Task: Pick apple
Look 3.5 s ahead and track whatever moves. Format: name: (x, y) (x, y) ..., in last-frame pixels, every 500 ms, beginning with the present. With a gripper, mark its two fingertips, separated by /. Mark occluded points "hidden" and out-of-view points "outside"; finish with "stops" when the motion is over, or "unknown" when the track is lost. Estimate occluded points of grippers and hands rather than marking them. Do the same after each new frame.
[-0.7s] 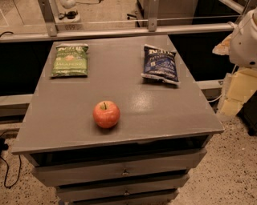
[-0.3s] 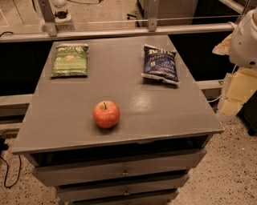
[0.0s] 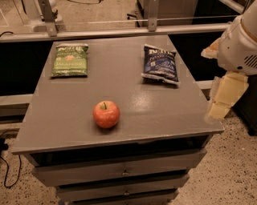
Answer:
red apple: (106, 115) (106, 115) (106, 115) (106, 115) (106, 115) (107, 113) (109, 107) (110, 103)
robot gripper: (210, 121)/(202, 54) (173, 132)/(167, 67) (143, 139)/(141, 77) (122, 142)/(123, 85) (111, 140)/(115, 90) (103, 134)/(109, 93) (102, 123)/(108, 92) (102, 115)/(108, 90)

